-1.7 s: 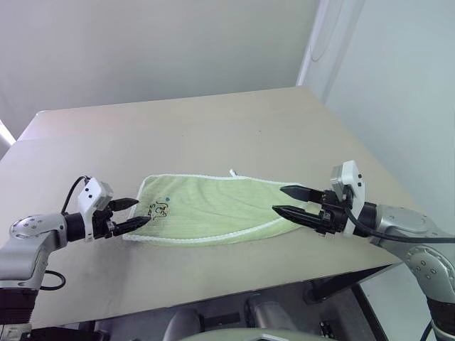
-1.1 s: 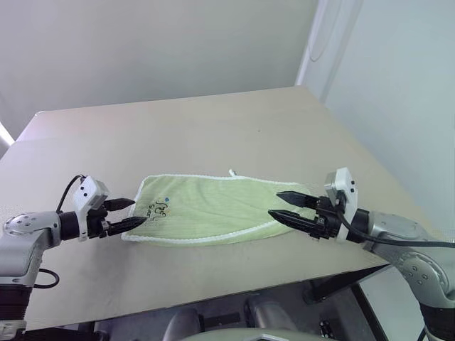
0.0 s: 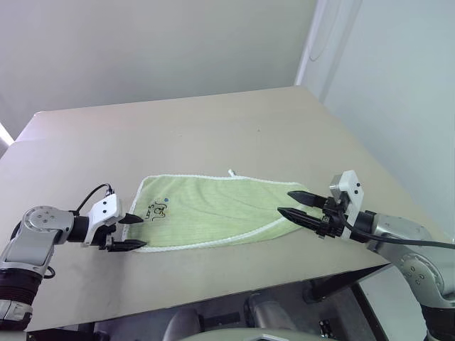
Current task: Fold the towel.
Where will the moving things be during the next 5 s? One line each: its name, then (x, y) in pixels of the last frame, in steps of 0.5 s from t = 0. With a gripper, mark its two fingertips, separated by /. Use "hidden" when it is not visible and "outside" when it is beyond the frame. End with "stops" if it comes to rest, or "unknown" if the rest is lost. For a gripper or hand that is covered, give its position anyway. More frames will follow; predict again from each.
light green towel: (215, 210) (217, 210) (218, 210) (220, 210) (222, 209) (223, 207) (224, 179) (220, 122) (209, 169) (203, 200) (207, 204)
left gripper: (144, 220)/(147, 244) (143, 226)/(145, 243) (142, 232)/(143, 243) (142, 237)/(142, 242) (144, 235)/(145, 240) (145, 226)/(145, 230) (141, 175)/(141, 178) (122, 95)/(122, 99) (109, 173)/(110, 176) (103, 215)/(104, 218) (114, 201)/(115, 204)
right gripper: (287, 193)/(277, 209) (290, 195)/(280, 210) (292, 196)/(282, 211) (296, 196)/(285, 210) (306, 194)/(294, 207) (310, 195)/(303, 204) (311, 157)/(309, 159) (314, 82)/(312, 85) (302, 149)/(301, 152) (297, 195)/(295, 197) (295, 194)/(293, 197)

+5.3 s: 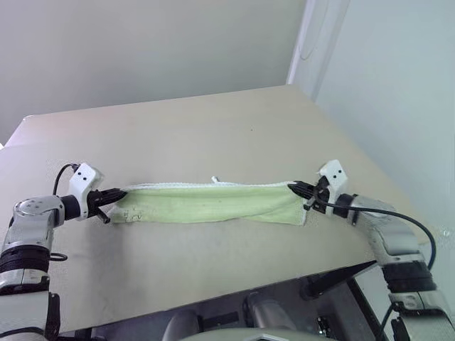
light green towel: (210, 203) (211, 201) (211, 200) (210, 199) (208, 199) (206, 199) (214, 199) (238, 199) (225, 198) (212, 201) (209, 201)
left gripper: (126, 191)/(127, 193) (127, 180)/(136, 187) (123, 170)/(143, 183) (143, 170)/(160, 184) (163, 180)/(177, 197) (175, 186)/(188, 203) (173, 182)/(187, 199) (170, 178)/(184, 194) (166, 173)/(181, 188) stops
right gripper: (289, 183)/(287, 185) (291, 176)/(283, 180) (294, 170)/(279, 175) (290, 188)/(285, 179) (289, 209)/(283, 196) (286, 218)/(278, 202) (290, 208)/(283, 193) (314, 197)/(311, 194) (272, 193)/(270, 191) (233, 207)/(231, 206) (230, 191)/(215, 200)

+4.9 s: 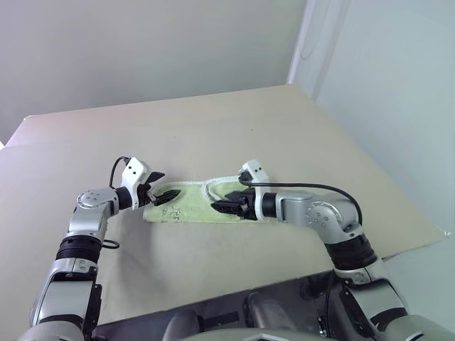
light green towel: (209, 201) (208, 200) (210, 200) (209, 200) (213, 200) (220, 200) (218, 200) (188, 198) (178, 196) (200, 197) (209, 199)
left gripper: (166, 175)/(181, 190) (158, 171)/(174, 184) (154, 177)/(171, 187) (151, 194)/(158, 193) (152, 203)/(157, 199) (166, 200)/(171, 196) (176, 206)/(179, 204) (142, 201)/(145, 199) (142, 191)/(145, 189) (197, 189)/(200, 187) (222, 199)/(224, 199)
right gripper: (225, 195)/(210, 205) (251, 173)/(233, 183) (237, 186)/(225, 193) (245, 167)/(228, 176) (249, 166)/(229, 176) (252, 167)/(232, 175) (254, 167)/(235, 175) (252, 171)/(234, 181) (251, 177)/(233, 189) (256, 181)/(238, 192) (264, 184)/(244, 194)

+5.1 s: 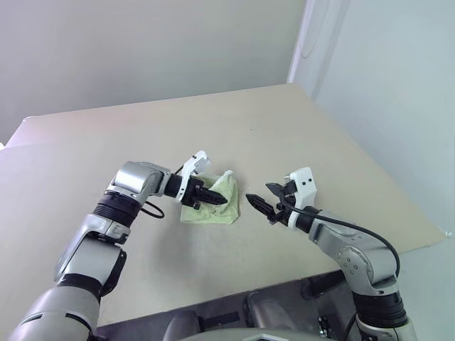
light green towel: (210, 200) (212, 198) (213, 198) (214, 198) (214, 199) (215, 199) (210, 200) (210, 200) (209, 200) (208, 198) (237, 164)
left gripper: (225, 202)/(227, 202) (218, 191)/(228, 203) (206, 177)/(217, 194) (193, 168)/(204, 191) (196, 175)/(205, 200) (198, 173)/(210, 193) (167, 161)/(181, 181) (168, 205)/(174, 234) (171, 205)/(178, 232) (171, 204)/(178, 231) (174, 200)/(181, 226)
right gripper: (265, 184)/(245, 195) (267, 183)/(247, 193) (248, 180)/(230, 191) (226, 179)/(209, 192) (229, 193)/(212, 207) (230, 191)/(215, 207) (225, 187)/(215, 212) (215, 200)/(210, 227) (213, 200)/(210, 227) (215, 207)/(215, 212) (245, 166)/(243, 169)

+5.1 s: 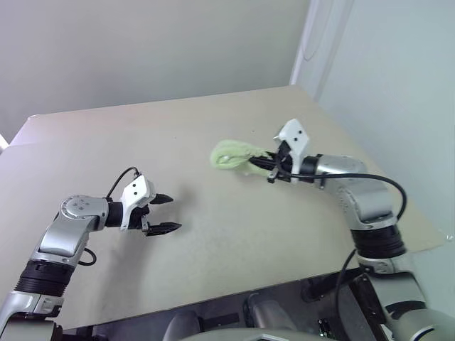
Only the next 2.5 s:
light green towel: (242, 158) (267, 186) (267, 193) (266, 194) stops
left gripper: (174, 200)/(182, 225) (176, 198)/(184, 224) (178, 199)/(185, 224) (178, 196)/(186, 222) (179, 190)/(189, 215) (182, 184)/(192, 208)
right gripper: (251, 158)/(249, 161) (273, 193)/(271, 198) (270, 185)/(263, 198) (271, 147)/(255, 160) (259, 177)/(244, 188) (266, 169)/(250, 179)

